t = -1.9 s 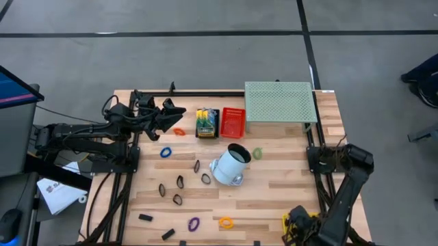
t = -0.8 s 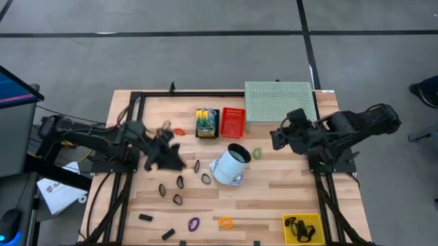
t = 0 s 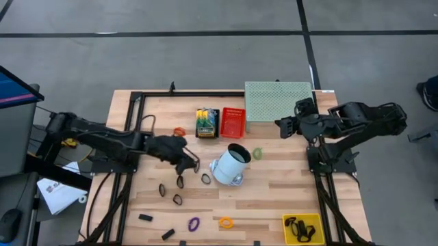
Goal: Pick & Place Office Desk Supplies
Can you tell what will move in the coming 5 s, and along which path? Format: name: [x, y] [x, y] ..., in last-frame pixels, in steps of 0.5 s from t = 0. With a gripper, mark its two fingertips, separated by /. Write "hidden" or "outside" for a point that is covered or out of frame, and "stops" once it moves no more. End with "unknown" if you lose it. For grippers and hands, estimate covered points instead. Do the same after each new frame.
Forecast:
black rubber band: [196, 166] [196, 166] hidden hidden hidden hidden [237, 119] [237, 117] [237, 117] [238, 117] [242, 117]
robot's left gripper: [194, 161]/[197, 166] [190, 157]/[195, 160] [191, 164]/[197, 167] [194, 164]/[194, 164] [204, 154]/[204, 154] [223, 130]/[223, 130] [238, 119]/[238, 119] [238, 116]/[238, 116] [238, 116]/[238, 116] [238, 117]/[238, 117] [227, 145]/[225, 148]
robot's right gripper: [275, 121]/[281, 119] [275, 120]/[281, 118] [274, 121]/[280, 119] [274, 122]/[280, 120] [274, 124]/[280, 121] [260, 123]/[264, 119] [255, 109]/[256, 106] [235, 115]/[237, 111] [234, 114]/[236, 111] [235, 114]/[235, 114] [243, 113]/[243, 113]

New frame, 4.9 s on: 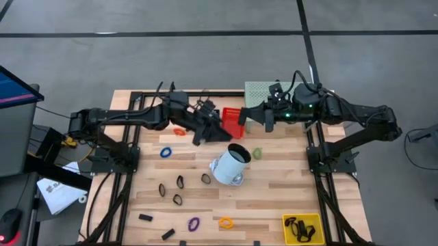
robot's left gripper: [232, 138]/[231, 140] [200, 158]/[200, 163] [201, 145]/[202, 152] [204, 137]/[205, 144] [207, 135]/[208, 142] stops
robot's right gripper: [241, 112]/[241, 112] [261, 141]/[261, 141] [296, 187]/[296, 187] [306, 225]/[306, 225] [308, 225]/[308, 225] [309, 219]/[309, 219] [308, 220]/[311, 218] [306, 231]/[313, 224] [307, 228]/[310, 225] [305, 228]/[308, 225] [303, 229]/[311, 221]

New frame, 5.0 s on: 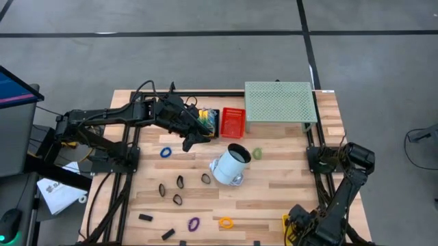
black rubber band: [180, 182] [180, 182] [180, 182] [181, 181] [186, 180] [190, 178] [211, 153] [231, 128] [243, 114] stops
robot's left gripper: [209, 134]/[210, 140] [199, 142]/[200, 148] [178, 163]/[181, 168] [175, 174]/[181, 176] [179, 180]/[184, 181] [192, 174]/[192, 174] [214, 120]/[214, 120] [240, 113]/[240, 113] [244, 110]/[244, 110] stops
robot's right gripper: [303, 229]/[311, 221] [298, 201]/[306, 196] [285, 173]/[294, 170] [283, 164]/[292, 161] [283, 164]/[291, 160] [282, 163]/[290, 159] [277, 129]/[282, 129] [260, 121]/[264, 121] [243, 121]/[247, 121] [240, 120]/[243, 119] [241, 123]/[241, 123]

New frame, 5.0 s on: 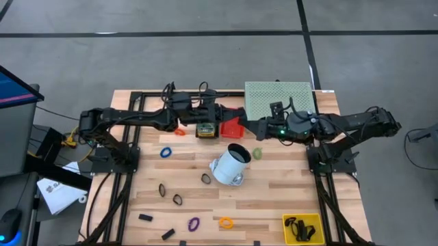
black rubber band: [242, 115] [255, 139] hidden hidden hidden hidden [293, 236] stops
robot's left gripper: [243, 111]/[243, 111] [225, 87]/[224, 87] [205, 80]/[206, 81] [209, 82]/[209, 83] [209, 82]/[209, 83] [209, 82]/[209, 83] [210, 110]/[209, 111] [186, 157]/[186, 161] [197, 168]/[196, 175] [204, 172]/[203, 179] [205, 175]/[204, 177]
robot's right gripper: [241, 123]/[241, 123] [250, 138]/[250, 138] [281, 179]/[281, 179] [288, 229]/[288, 229] [298, 239]/[298, 238] [298, 241]/[304, 237] [298, 222]/[306, 219] [289, 184]/[296, 182] [288, 173]/[296, 171] stops

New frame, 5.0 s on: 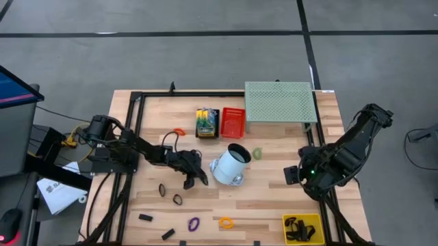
black rubber band: [205, 180] [205, 182] [216, 146] [229, 121] [242, 112] [242, 107] [242, 108] [242, 109] [237, 109] [232, 110] [233, 111]
robot's left gripper: [205, 175]/[204, 177] [203, 179]/[203, 179] [211, 143]/[211, 143] [228, 116]/[228, 116] [238, 107]/[238, 107] [239, 107]/[239, 107] [240, 111]/[240, 111] [240, 112]/[240, 112] [233, 109]/[233, 110] [228, 107]/[228, 107] [228, 107]/[228, 107]
robot's right gripper: [287, 175]/[296, 173] [283, 171]/[291, 170] [266, 156]/[272, 155] [256, 120]/[260, 122] [243, 115]/[247, 116] [240, 111]/[243, 113] [240, 112]/[242, 112] [241, 114]/[241, 114] [241, 114]/[241, 114] [240, 114]/[241, 114] [236, 115]/[240, 115]

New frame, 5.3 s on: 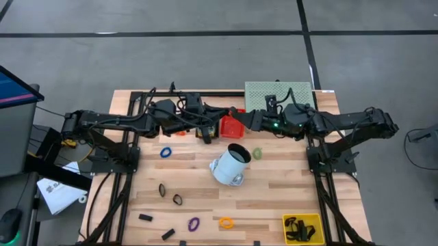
black rubber band: [233, 111] [233, 114] [233, 116] hidden hidden hidden [292, 225] stops
robot's left gripper: [229, 109]/[229, 110] [229, 112]/[229, 112] [230, 116]/[230, 118] [219, 129]/[219, 135] [193, 102]/[195, 111] [199, 107]/[201, 114] [201, 107]/[203, 113] [201, 105]/[203, 111] [200, 122]/[201, 128] [167, 156]/[171, 159] [155, 179]/[163, 181]
robot's right gripper: [232, 113]/[235, 113] [230, 115]/[231, 114] [231, 113]/[231, 113] [239, 121]/[239, 121] [274, 180]/[274, 180] [293, 224]/[293, 224] [303, 228]/[303, 228] [301, 227]/[310, 223] [291, 202]/[302, 199] [272, 167]/[280, 167] [267, 164]/[274, 164]

